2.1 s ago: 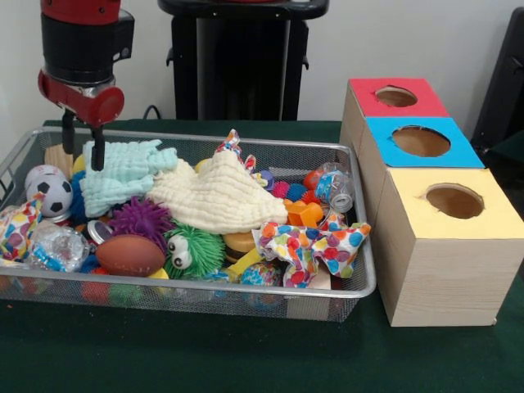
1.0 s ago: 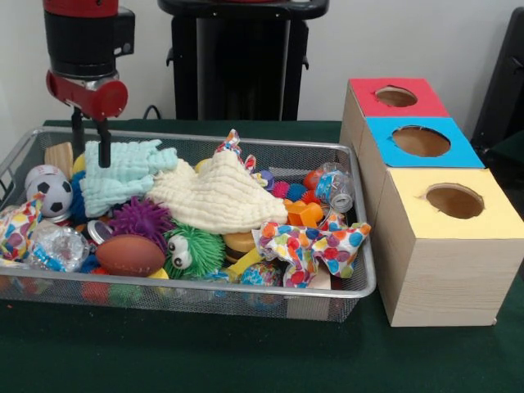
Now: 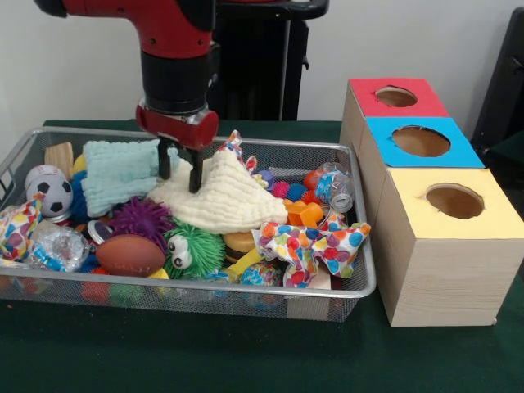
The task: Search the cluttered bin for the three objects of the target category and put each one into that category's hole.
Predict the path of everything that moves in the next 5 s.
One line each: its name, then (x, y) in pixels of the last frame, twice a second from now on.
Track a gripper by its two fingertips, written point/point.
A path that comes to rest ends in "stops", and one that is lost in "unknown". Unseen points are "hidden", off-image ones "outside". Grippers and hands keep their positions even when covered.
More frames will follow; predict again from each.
cream cloth: (218, 196) (226, 201) (227, 204) (230, 198) (251, 170) (282, 152) (302, 152) (314, 154) (311, 163) (300, 173) (295, 177)
light blue cloth: (124, 174) (129, 174) (135, 174) (140, 172) (155, 169) (182, 166) (193, 167) (201, 166) (198, 169) (189, 176) (189, 176)
brown toy monkey: hidden (170, 210) hidden (173, 218) (180, 217) stops
gripper: (190, 189)/(165, 180) (196, 222)/(172, 213) (170, 233)/(170, 233) (195, 199)/(195, 199) (227, 144)/(227, 144) (262, 135)/(262, 135) (283, 135)/(283, 135) (302, 139)/(302, 139) (293, 151)/(284, 147) (294, 160)/(269, 148) (280, 121)/(255, 110)

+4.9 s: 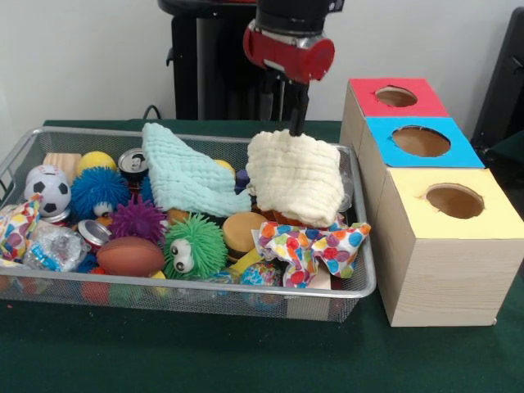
gripper: (292, 144)/(268, 133) (264, 109)/(240, 99) (193, 139)/(172, 126) (173, 180)/(151, 166) (183, 203)/(161, 189) (188, 241)/(164, 229) (201, 260)/(178, 247) (178, 244)/(156, 231) (152, 216)/(132, 202) (172, 214)/(153, 201) (196, 219)/(178, 206)

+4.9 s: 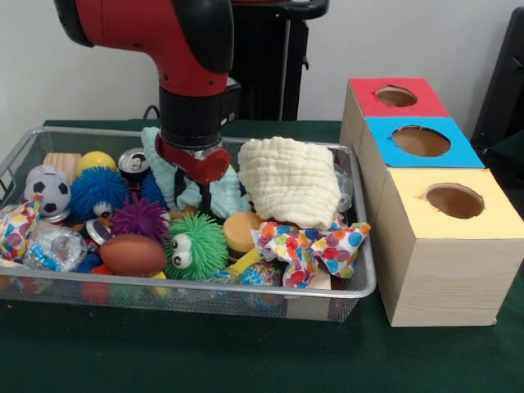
light blue cloth: (192, 180) (194, 182) (195, 185) (192, 180) (198, 165) (212, 170) (215, 143) (122, 131) (88, 129) (88, 157) (93, 179)
brown toy monkey: (184, 219) (187, 220) (189, 220) (195, 218) (208, 216) (211, 217) stops
gripper: (197, 219)/(178, 207) (208, 228)/(190, 216) (199, 227)/(199, 227) (197, 217)/(197, 217) (186, 166)/(186, 166) (193, 147)/(193, 147) (184, 118)/(184, 118) (77, 96)/(77, 96) (49, 102)/(48, 101) (73, 129)/(56, 115) (90, 135)/(71, 121)

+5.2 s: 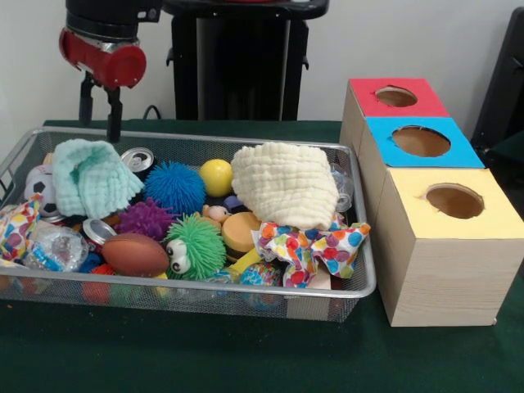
brown toy monkey: (213, 217) (213, 217) (213, 217) (213, 217) (212, 218) (202, 217) (201, 219) (201, 218) (202, 217) (206, 217) (207, 220)
gripper: (104, 138)/(84, 125) (141, 155)/(119, 143) (195, 182)/(171, 172) (228, 210)/(204, 200) (218, 225)/(193, 214) (199, 234)/(175, 221) (199, 241)/(176, 229) (196, 236)/(175, 223) (208, 216)/(189, 203) (218, 224)/(198, 212) (215, 241)/(194, 229)

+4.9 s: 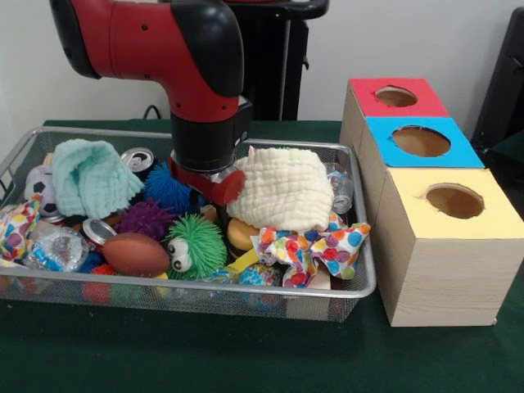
cream cloth: (280, 189) (280, 189) (281, 188) (282, 184) (283, 181) (282, 185) (275, 197) (274, 199) (274, 200) (276, 202) (277, 203)
green spiky ball with eyes: (196, 248) (196, 248) (199, 243) (207, 222) (208, 196) (200, 176) (188, 143) (194, 162) (218, 196) (229, 206) (226, 207)
brown toy monkey: (207, 219) (208, 220) (209, 213) (207, 182) (205, 153) (203, 130) (195, 96) (200, 115) (222, 151) (240, 170) (234, 175)
gripper: (215, 238)/(195, 226) (202, 237)/(198, 234) (201, 228)/(201, 228) (208, 173)/(208, 173) (198, 153)/(198, 153) (201, 131)/(201, 131) (189, 90)/(189, 90) (187, 107)/(187, 107) (215, 155)/(215, 155) (237, 178)/(234, 177) (246, 192)/(225, 179)

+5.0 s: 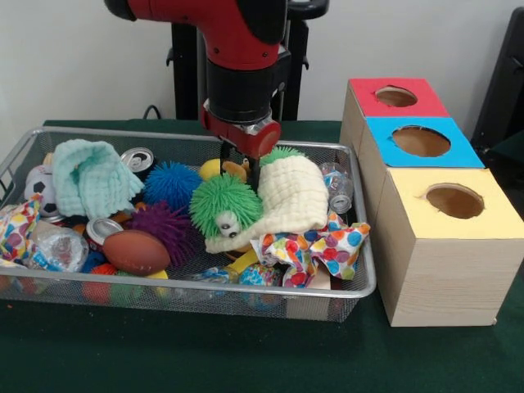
green spiky ball with eyes: (226, 207) (207, 217) (203, 225) stops
brown toy monkey: (234, 175) (214, 178) (200, 192) (196, 196) (196, 196) (196, 196) (195, 197) (191, 198) (188, 200) (187, 200) (192, 198)
gripper: (246, 192)/(225, 179) (230, 191)/(210, 178) (203, 179)/(203, 179) (201, 179)/(201, 179) (217, 185)/(197, 173) (235, 188)/(212, 176) (212, 199)/(190, 186) (184, 197)/(162, 184) (181, 208)/(160, 195) (174, 212)/(154, 199) (186, 207)/(166, 195)

